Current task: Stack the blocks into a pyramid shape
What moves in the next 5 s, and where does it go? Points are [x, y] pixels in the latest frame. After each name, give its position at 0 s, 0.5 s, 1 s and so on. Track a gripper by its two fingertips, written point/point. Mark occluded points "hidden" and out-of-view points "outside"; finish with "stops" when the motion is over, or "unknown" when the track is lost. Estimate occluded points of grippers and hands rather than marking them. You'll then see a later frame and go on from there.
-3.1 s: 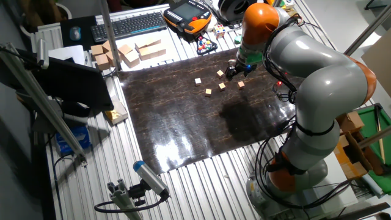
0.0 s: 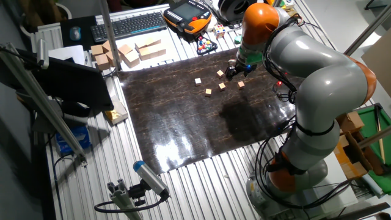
gripper: [228, 79]/[244, 75] [230, 79]/[241, 76] [233, 78]/[238, 77] [235, 78]/[235, 78] [235, 79]/[235, 79] [233, 79]/[233, 79] [232, 78]/[232, 78] [231, 77]/[231, 77] stops

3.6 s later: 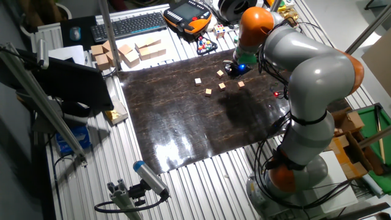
gripper: [231, 78]/[231, 78] [231, 79]/[231, 79] [230, 80]/[230, 80] [230, 80]/[230, 80] [230, 80]/[230, 80] [230, 80]/[230, 80] [228, 79]/[228, 79] [226, 78]/[226, 78] [225, 77]/[225, 77] [223, 76]/[226, 77] [219, 75]/[227, 78]

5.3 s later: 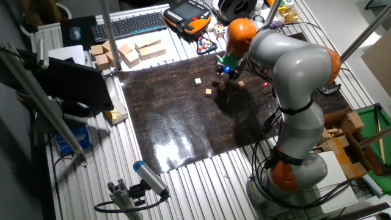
small wooden cube: [222, 87] [222, 87] [222, 87] [222, 87] [222, 87] [222, 87] [222, 87] [219, 85] [217, 81] [215, 79] [214, 78]
gripper: [219, 75]/[227, 79] [218, 77]/[227, 83] [218, 79]/[227, 87] [218, 81]/[225, 90] [218, 82]/[225, 90] [218, 83]/[223, 90] [219, 85]/[222, 89] [217, 83]/[220, 87] [214, 79]/[217, 84] [213, 78]/[216, 82] [213, 77]/[215, 81]

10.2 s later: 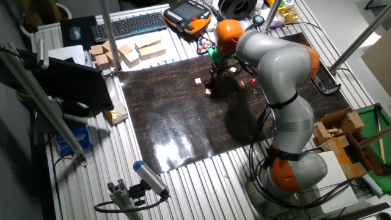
gripper: [213, 73]/[215, 78] [213, 73]/[215, 78] [213, 73]/[216, 78] [212, 71]/[216, 79] [217, 66]/[221, 76] [223, 66]/[226, 76] [225, 67]/[228, 76] [225, 68]/[228, 76] [225, 68]/[227, 76] [229, 66]/[230, 74] [231, 65]/[231, 73]

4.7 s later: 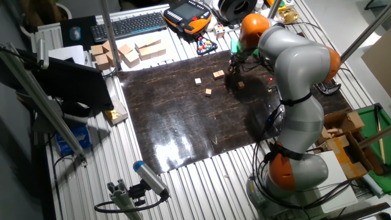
gripper: [230, 65]/[230, 73] [232, 65]/[231, 73] [232, 66]/[231, 73] [232, 67]/[230, 73] [232, 68]/[230, 74] [231, 69]/[230, 73] [227, 69]/[227, 74] [225, 70]/[225, 74] stops

